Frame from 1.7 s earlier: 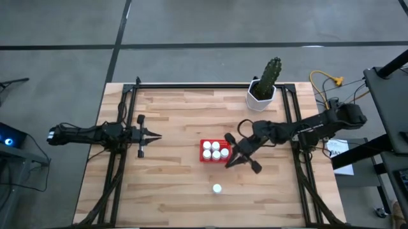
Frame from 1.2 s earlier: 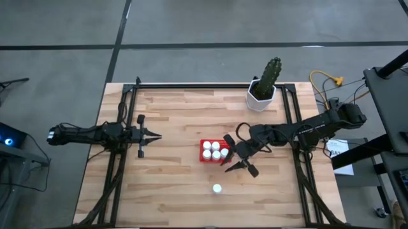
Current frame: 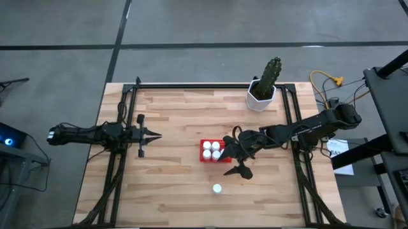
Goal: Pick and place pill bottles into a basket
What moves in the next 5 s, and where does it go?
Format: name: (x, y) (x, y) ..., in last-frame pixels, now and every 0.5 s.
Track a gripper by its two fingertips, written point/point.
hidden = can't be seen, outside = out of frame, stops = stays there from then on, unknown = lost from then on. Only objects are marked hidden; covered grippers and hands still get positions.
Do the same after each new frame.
robot's right gripper: (224, 174)/(218, 162) (224, 174)/(219, 162) (222, 180)/(218, 170) (220, 185)/(217, 174) (221, 192)/(217, 181) stops

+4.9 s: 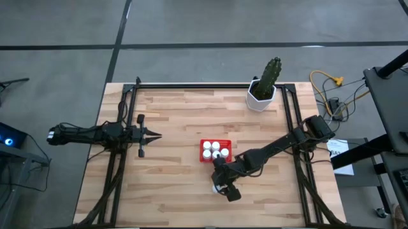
white pill bottle: (217, 189) (216, 189) (216, 189) (215, 189) (215, 168) (221, 148) stops
robot's right gripper: (218, 192)/(214, 182) (217, 192)/(213, 182) (215, 193)/(212, 183) (215, 191)/(212, 185) (213, 176)/(211, 169) (218, 149)/(217, 142) (222, 147)/(222, 140) (223, 150)/(222, 144) stops

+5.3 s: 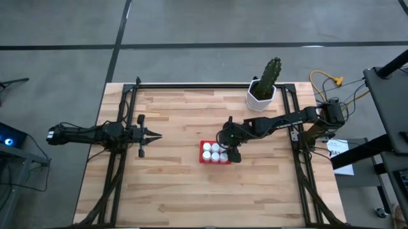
robot's right gripper: (222, 152)/(222, 143) (221, 147)/(220, 139) (224, 130)/(224, 126) (240, 132)/(240, 132) (254, 133)/(254, 133) (259, 133)/(259, 133) (257, 135)/(257, 135) stops

